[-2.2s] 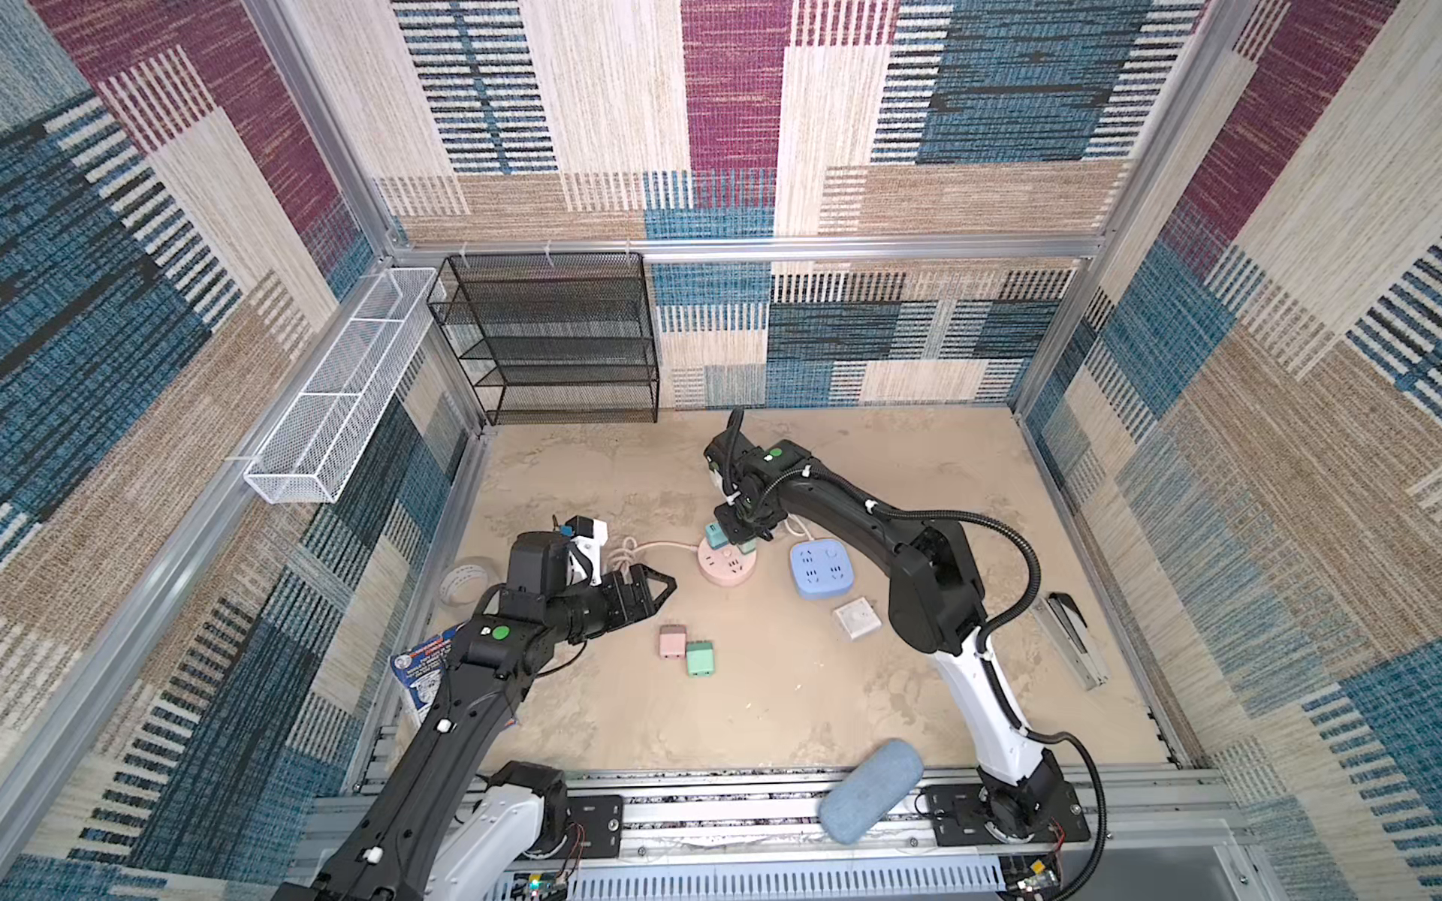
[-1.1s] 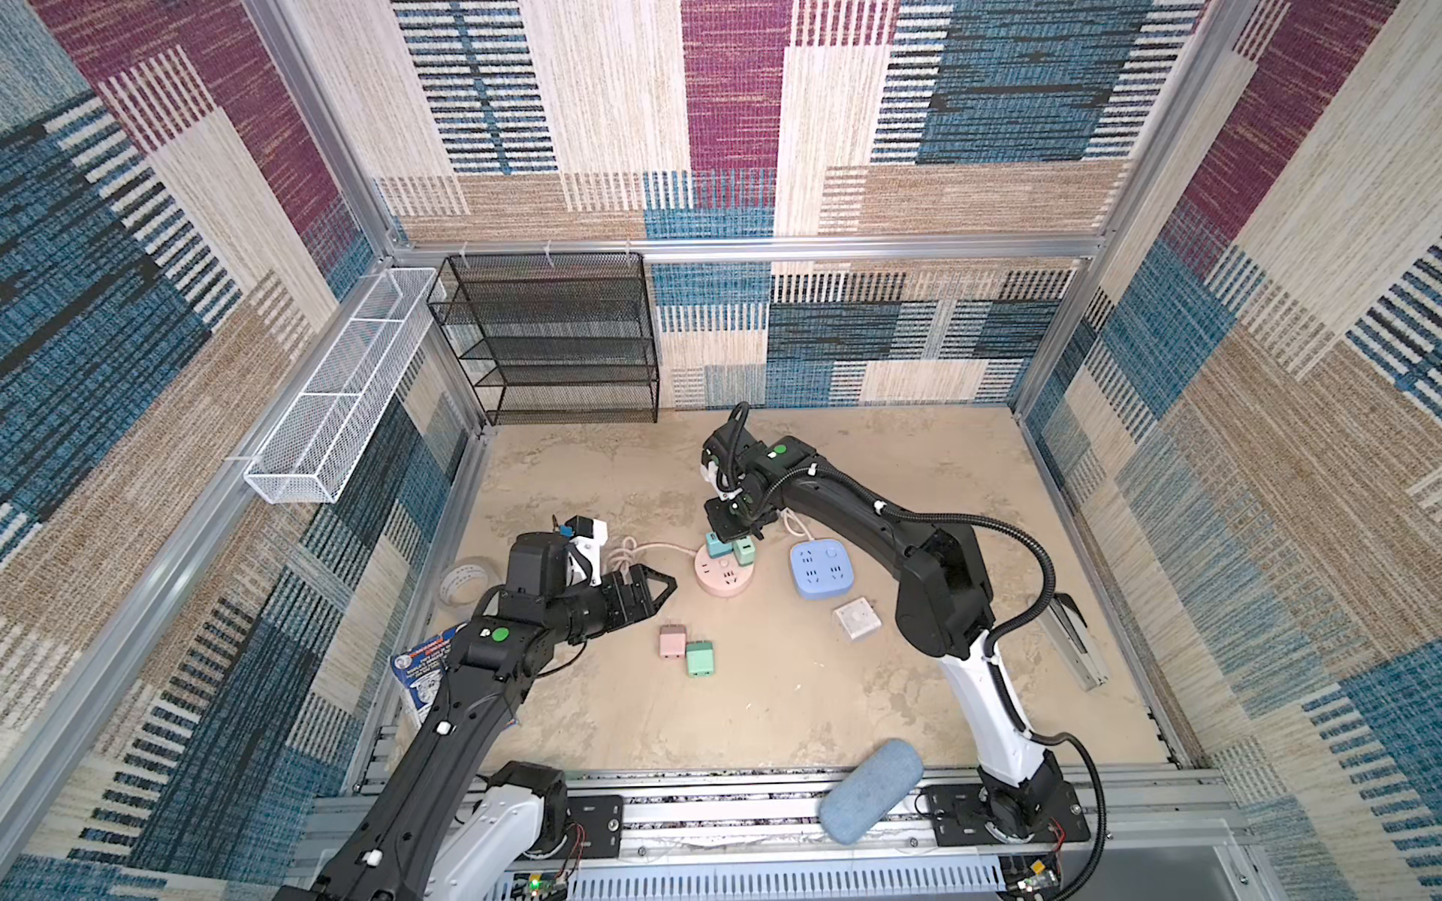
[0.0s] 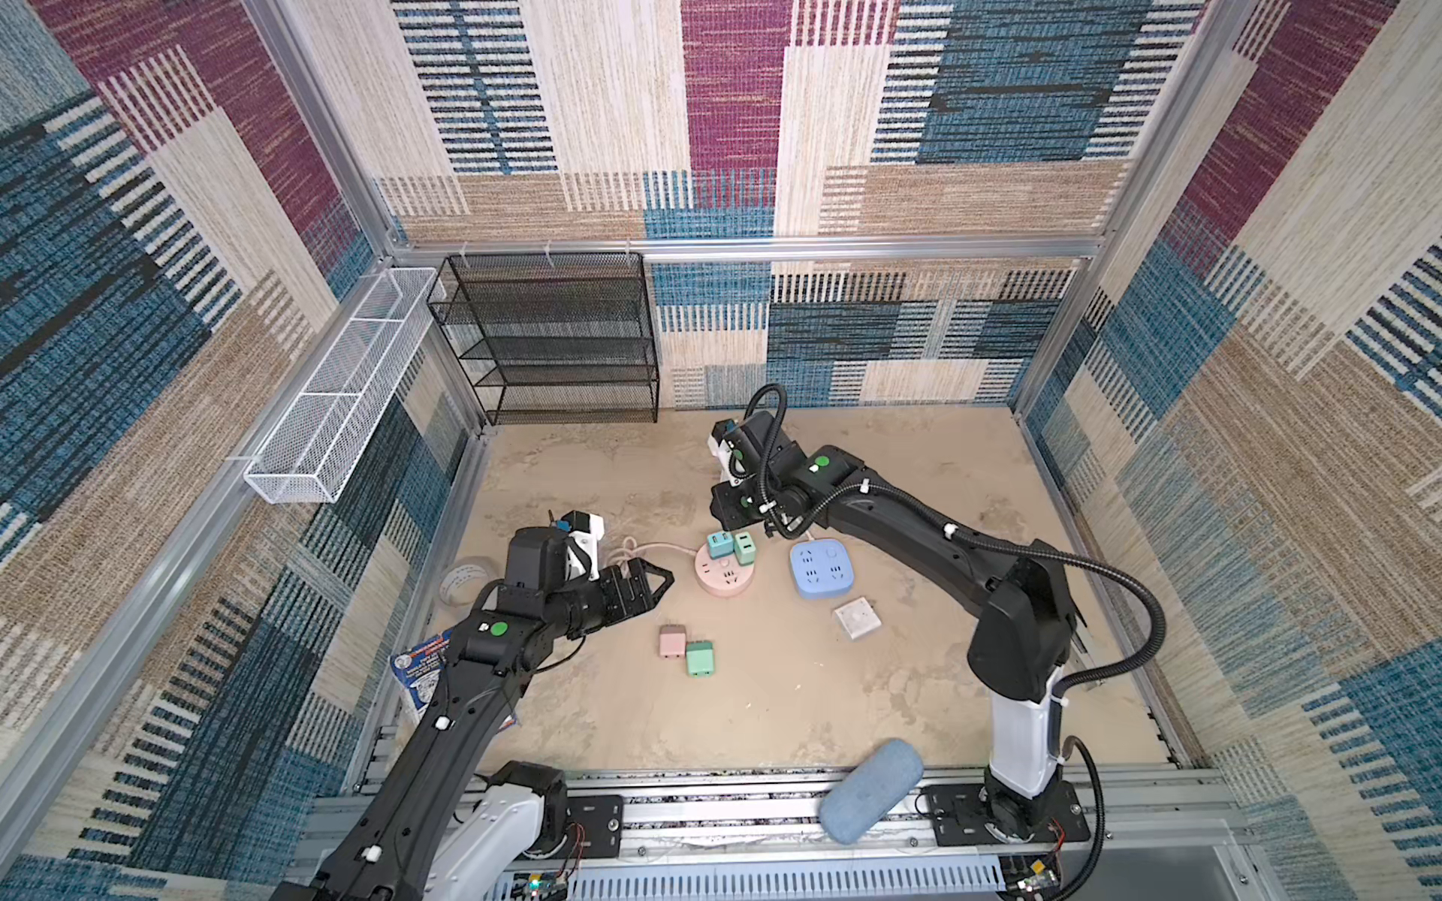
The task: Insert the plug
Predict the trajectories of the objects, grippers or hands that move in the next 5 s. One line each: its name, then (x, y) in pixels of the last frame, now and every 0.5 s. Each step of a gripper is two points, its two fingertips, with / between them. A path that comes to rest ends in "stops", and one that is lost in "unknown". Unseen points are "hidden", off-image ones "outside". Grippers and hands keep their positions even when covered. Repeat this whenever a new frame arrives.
green plug cube: (701, 658) (701, 658) (701, 658) hidden hidden hidden (717, 658) (710, 646) (703, 644) (704, 639) (708, 628)
robot's left gripper: (630, 596)/(672, 577) (632, 625)/(673, 605) (631, 643)/(671, 621) (631, 644)/(671, 621) (631, 643)/(670, 620) (632, 644)/(669, 622) (648, 652)/(679, 634) (675, 650)/(703, 634) (691, 641)/(706, 632) (694, 639)/(704, 632) (693, 617)/(704, 610)
robot's right gripper: (710, 511)/(725, 507) (702, 632)/(723, 621) (699, 674)/(729, 661) (683, 667)/(713, 654) (691, 667)/(719, 654) (688, 663)/(711, 653) (712, 678)/(732, 665) (703, 668)/(720, 649) (693, 660)/(710, 641) (693, 655)/(710, 636) (704, 628)/(725, 611)

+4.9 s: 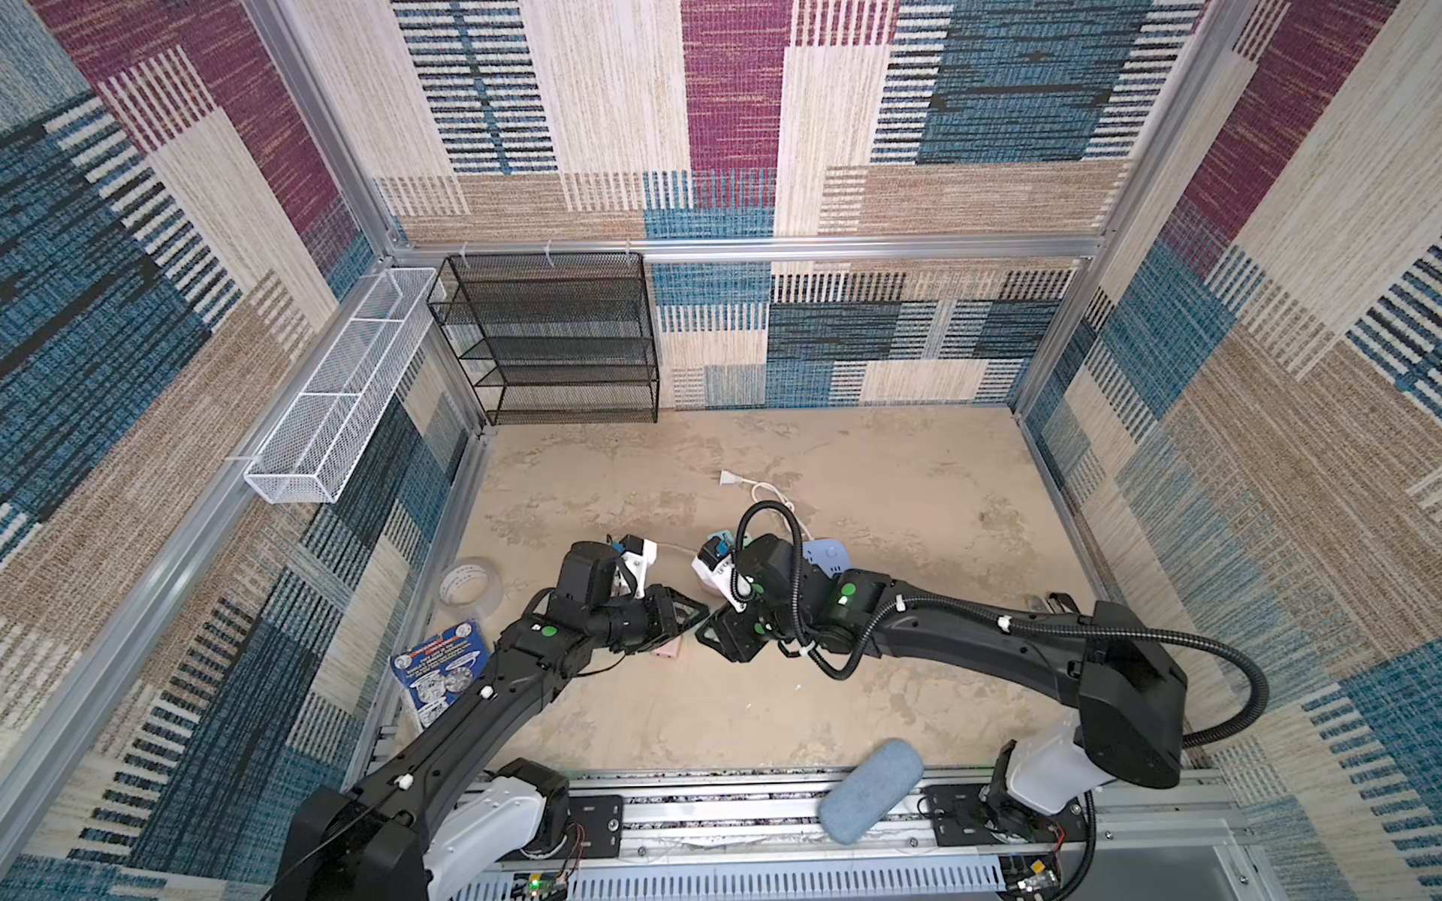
green plug cube: (710, 628) (699, 624) (691, 593) (691, 569) (697, 559) (701, 552) (707, 532) (717, 541) (714, 544) stops
robot's left gripper: (695, 618)/(706, 611) (685, 616)/(696, 609) (675, 599)/(681, 589) (677, 566)/(679, 558) (689, 558)/(691, 550) (690, 557)/(693, 545) (591, 553)/(644, 536) (586, 581)/(641, 571) (619, 602)/(663, 588) stops
robot's right gripper: (699, 635)/(719, 617) (729, 599)/(751, 590) (735, 579)/(750, 582) (714, 572)/(723, 580) (703, 562)/(706, 570) (699, 552)/(700, 556) (703, 530)/(713, 531) (715, 538)/(728, 536) (709, 534)/(723, 531) (702, 545)/(716, 541) (705, 554)/(718, 549)

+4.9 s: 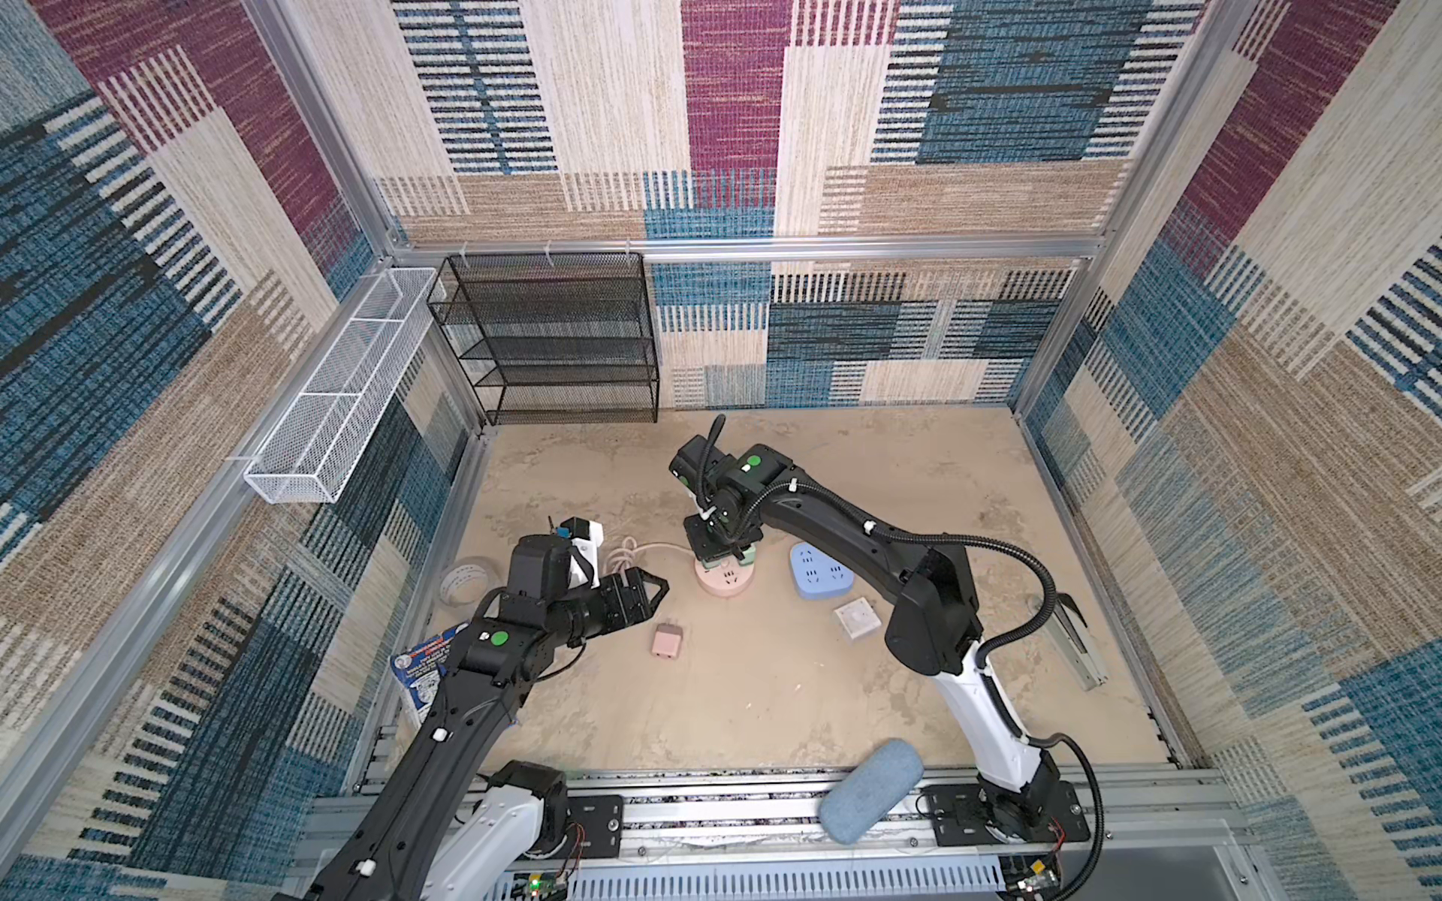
green plug cube: (710, 552) (710, 555) (710, 558) (708, 559) (705, 557) (703, 555) (701, 551) hidden hidden hidden (735, 597)
round pink power strip: (723, 568) (723, 568) (723, 568) (723, 568) (721, 566) (719, 564) (716, 560) (706, 550) (708, 553) (734, 582) (753, 604)
light green USB plug: (746, 550) (746, 550) (746, 550) (746, 550) (743, 548) (740, 546) (737, 542) hidden hidden hidden (773, 586)
robot's right gripper: (704, 553)/(718, 548) (705, 558)/(718, 553) (705, 560)/(718, 555) (705, 561)/(718, 557) (702, 560)/(715, 556) (697, 557)/(710, 553) (698, 563)/(711, 558) (683, 554)/(696, 550) (684, 556)/(696, 551) (717, 597)/(729, 592) (734, 614)/(748, 608)

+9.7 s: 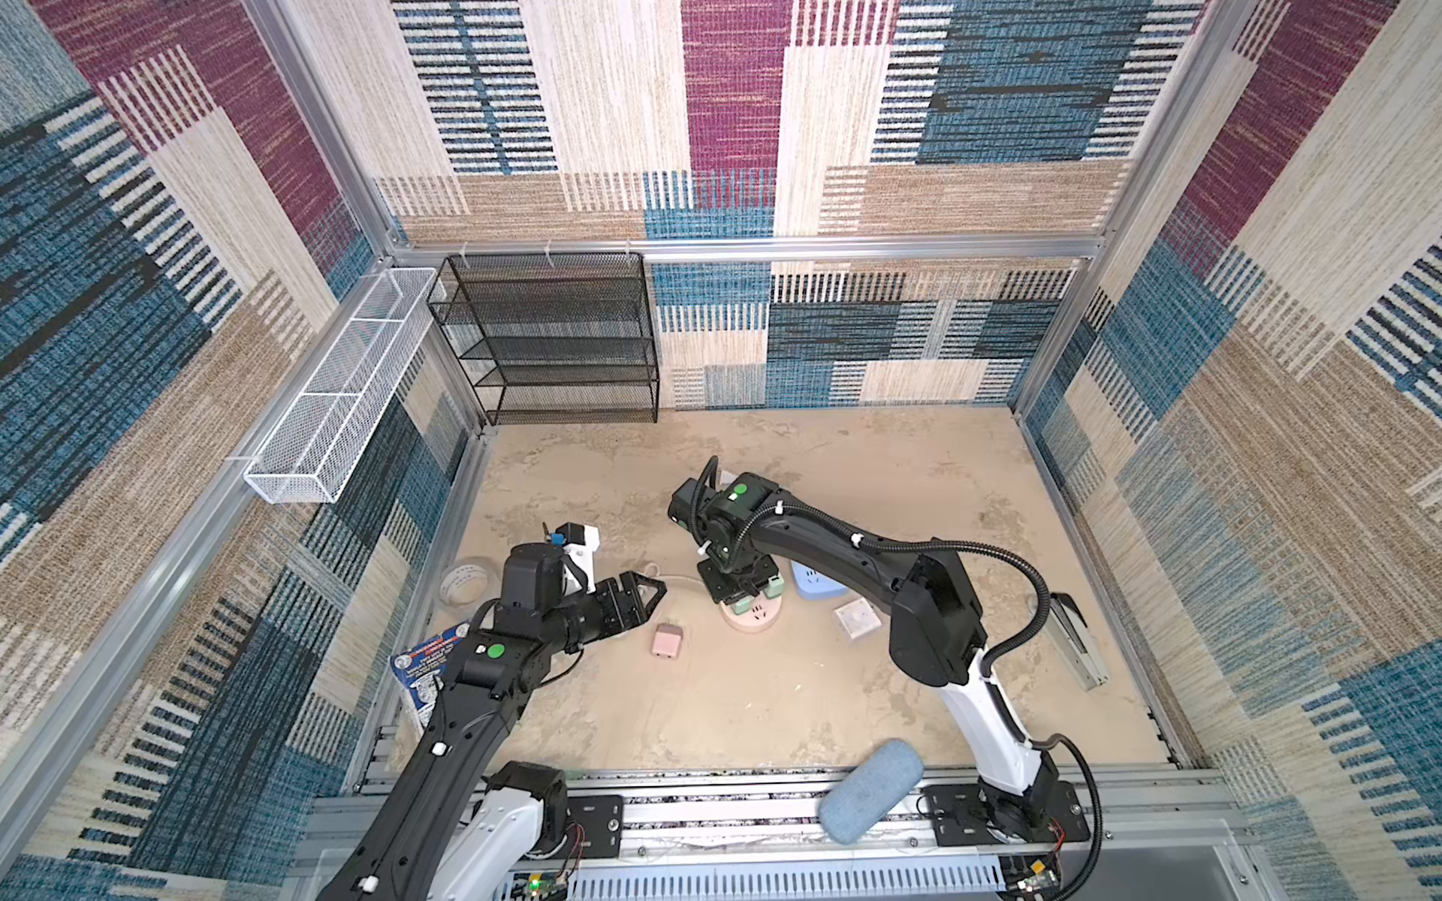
green plug cube: (735, 599) (735, 598) (735, 598) (735, 597) (729, 575) hidden hidden hidden (725, 563) stops
round pink power strip: (753, 604) (753, 603) (753, 602) (753, 601) (746, 579) (745, 569) hidden hidden (746, 568) stops
light green USB plug: (773, 586) (773, 584) (773, 583) (773, 581) (766, 559) hidden hidden hidden (764, 547) stops
robot's left gripper: (628, 602)/(663, 587) (628, 602)/(663, 587) (628, 602)/(663, 588) (629, 603)/(664, 589) (630, 601)/(667, 586) (614, 598)/(661, 578) (595, 588)/(645, 563) (595, 602)/(644, 578) (571, 600)/(619, 570) (577, 609)/(619, 577) (586, 614)/(625, 583)
robot's right gripper: (731, 598)/(745, 592) (726, 597)/(740, 590) (727, 603)/(740, 597) (729, 599)/(742, 593) (712, 576)/(734, 569) (706, 574)/(748, 559) (729, 579)/(786, 553) (693, 610)/(746, 595) (653, 635)/(701, 623) (646, 638)/(687, 627) (664, 645)/(692, 635)

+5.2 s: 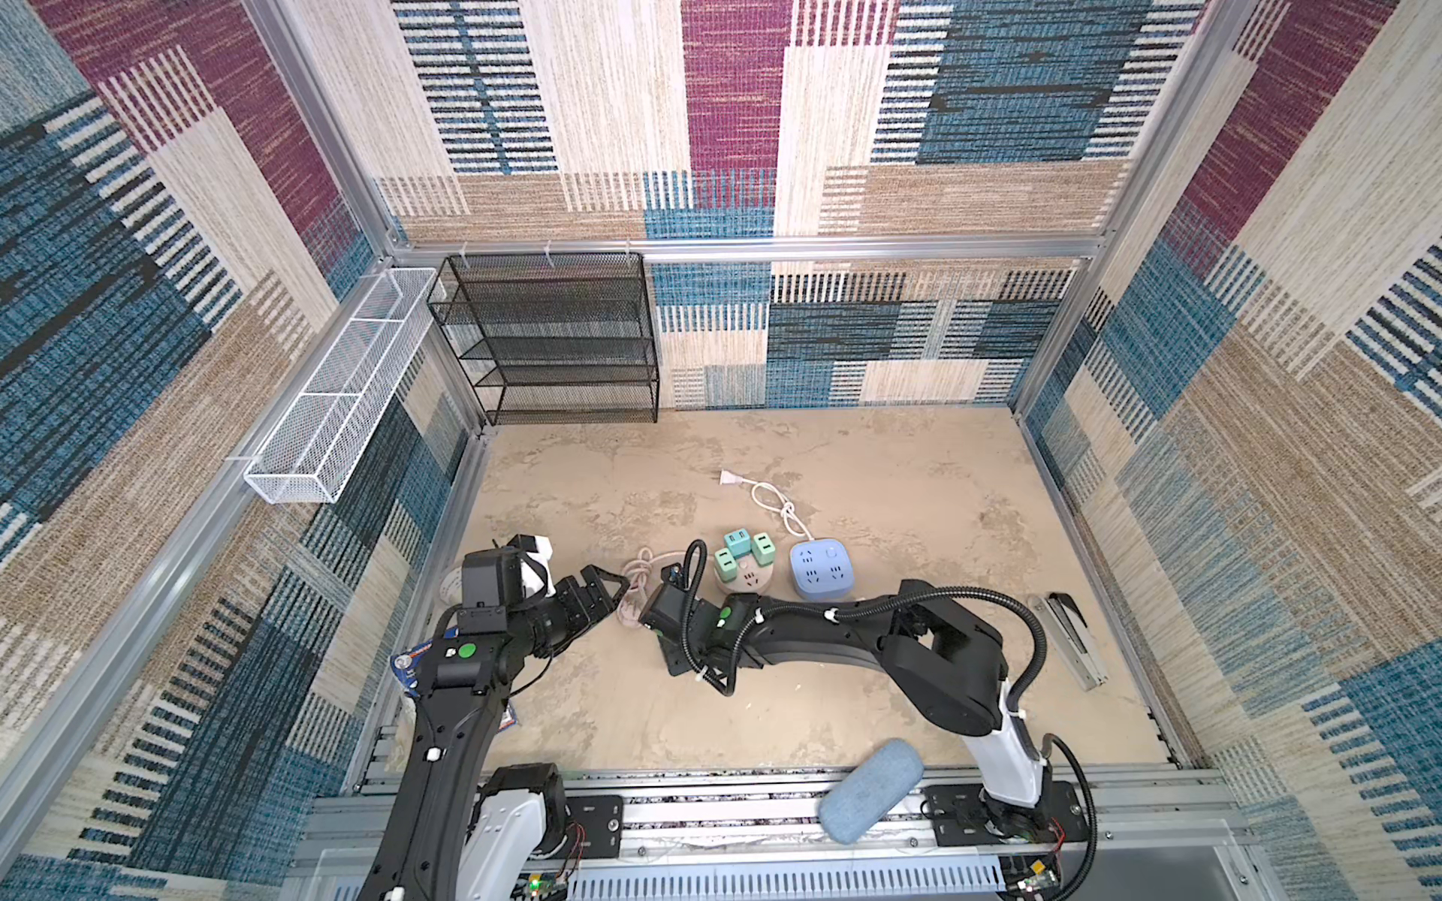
pink plug cube: hidden hidden (737, 637) (737, 636) (737, 633) (737, 633) (736, 632) (735, 623) (736, 605) (736, 586) (737, 578)
robot's left gripper: (590, 613)/(627, 582) (633, 626)/(669, 606) (680, 615)/(710, 599) (708, 626)/(734, 611) (730, 627)/(746, 618) (733, 627)/(746, 620) (737, 624)/(745, 619) (734, 626)/(742, 617) (732, 603)/(733, 589) (734, 581)/(734, 566) (735, 578)/(735, 563)
robot's right gripper: (674, 644)/(692, 637) (701, 637)/(720, 624) (722, 648)/(739, 632) (726, 643)/(744, 627) (724, 639)/(741, 623) (726, 639)/(743, 623) (729, 639)/(746, 623) (728, 602)/(767, 578) (759, 592)/(785, 569) (739, 608)/(757, 581) (737, 590)/(758, 563)

